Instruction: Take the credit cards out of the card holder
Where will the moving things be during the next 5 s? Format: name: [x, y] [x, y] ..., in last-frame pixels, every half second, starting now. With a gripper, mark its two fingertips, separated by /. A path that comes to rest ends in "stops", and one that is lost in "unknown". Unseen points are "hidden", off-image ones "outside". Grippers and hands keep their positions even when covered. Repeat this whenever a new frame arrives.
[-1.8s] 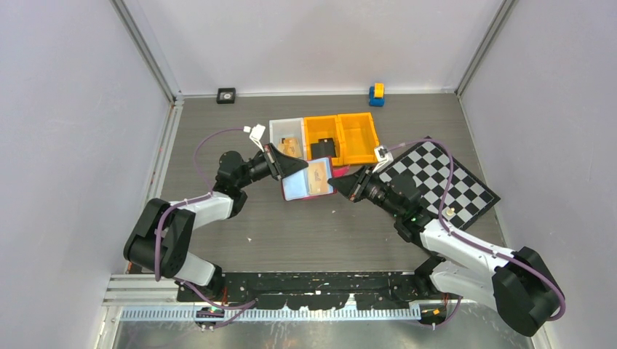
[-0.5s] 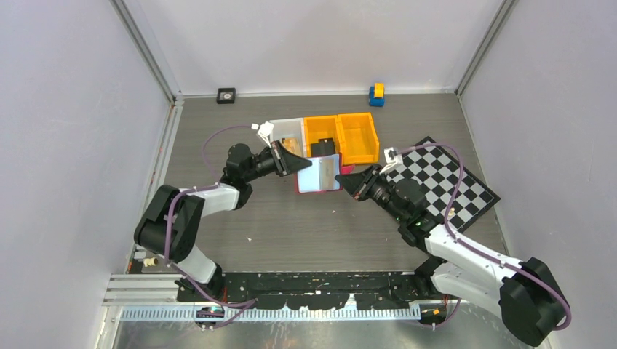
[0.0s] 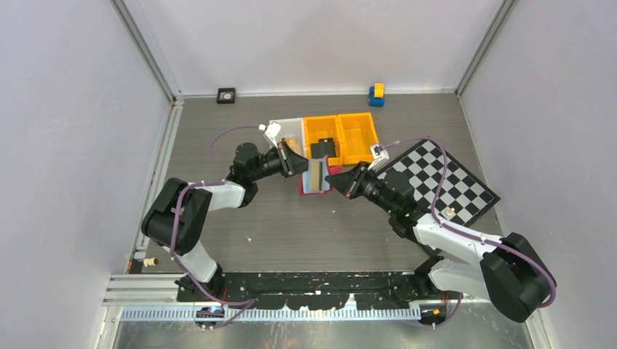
red card holder: [315, 176] [325, 171] [329, 171] [331, 171] [332, 172] [330, 172] [326, 175] [321, 177] stops
robot's right gripper: [326, 178]/[327, 178] [342, 174]/[343, 174] [347, 174]/[348, 175] [348, 176]/[349, 176] [348, 176]/[349, 176] [347, 176]/[348, 176] [348, 177]/[349, 177] [350, 180]/[359, 181] [343, 181]/[352, 180] [337, 184]/[341, 183] [334, 183]/[337, 183]

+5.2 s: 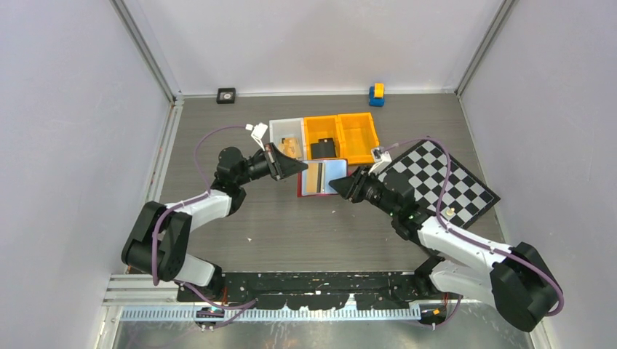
red card holder: [323, 177] [324, 181] [325, 184] [326, 184] [328, 185] [327, 182] [314, 175] [290, 171] [264, 173] [258, 174] [265, 176]
orange credit card with black stripe: [315, 177] [317, 181] [318, 184] [319, 184] [321, 184] [323, 183] [329, 177] [320, 165] [296, 150] [290, 148] [290, 150]
robot's left gripper: [307, 164]/[307, 164] [309, 168]/[309, 168] [311, 170]/[311, 170] [312, 170]/[312, 170] [313, 170]/[313, 170] [313, 169]/[313, 169] [298, 163]/[298, 163] [259, 161]/[259, 161] [242, 172]/[242, 171] [242, 172]/[242, 171] [248, 172]/[249, 172]
robot's right gripper: [330, 182]/[334, 182] [328, 174]/[332, 174] [326, 176]/[330, 175] [324, 176]/[325, 175] [329, 176]/[329, 176] [331, 175]/[331, 175] [341, 170]/[341, 170] [333, 140]/[333, 140] [300, 140]/[300, 140] [289, 136]/[290, 136] [298, 146]/[305, 147]

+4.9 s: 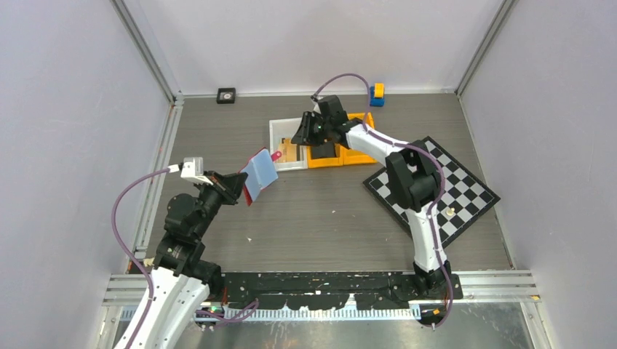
red card holder: [259, 175] [278, 176] [293, 177] [301, 181] [305, 181] [306, 180] [306, 178] [307, 177] [300, 180] [300, 181] [304, 183]
robot's left gripper: [245, 172]/[245, 172] [262, 171]/[262, 171] [276, 170]/[276, 170] [285, 173]/[285, 173] [292, 172]/[292, 172] [287, 169]/[287, 169] [286, 169]/[286, 169] [289, 168]/[289, 168] [292, 169]/[292, 169] [295, 169]/[295, 169] [299, 170]/[299, 170]
robot's right gripper: [292, 143]/[297, 144] [308, 150]/[321, 150] [310, 177]/[321, 175] [303, 186]/[311, 180] [300, 190]/[307, 184] [324, 170]/[337, 168] [345, 171]/[352, 173] [322, 170]/[322, 170] [311, 178]/[312, 178] [307, 185]/[311, 181] [305, 189]/[307, 182]

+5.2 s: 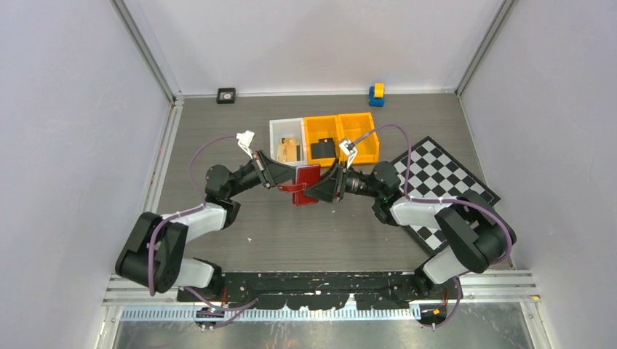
red card holder: [306, 184] [306, 182] [306, 183] [311, 191] [314, 198] stops
robot's left gripper: [301, 170]/[301, 170] [301, 169]/[301, 169] [302, 169]/[302, 169] [280, 170]/[290, 174] [272, 185]/[284, 186] [273, 189]/[285, 190] [275, 190]/[287, 190] [275, 190]/[287, 191] [268, 185]/[286, 188] [261, 176]/[282, 175] [226, 166]/[253, 163]
robot's right gripper: [304, 191]/[305, 186] [303, 185]/[304, 184] [302, 185]/[304, 184] [312, 193]/[315, 192] [313, 209]/[316, 209] [310, 200]/[324, 201] [331, 200]/[331, 200] [319, 201]/[319, 201] [339, 169]/[351, 169] [362, 167]/[388, 166] [393, 168]/[418, 169]

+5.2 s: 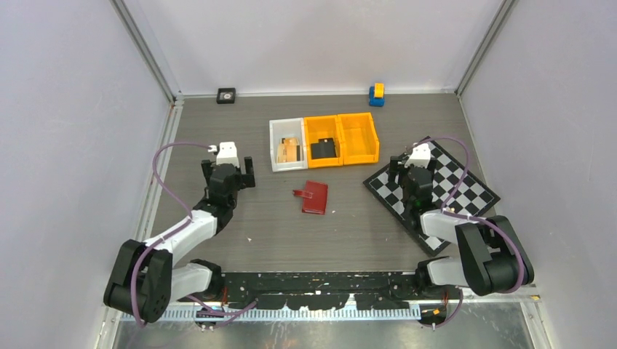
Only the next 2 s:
robot's right gripper: [397, 163]/[422, 164] [401, 168]/[426, 171] [410, 162]/[434, 170] stops

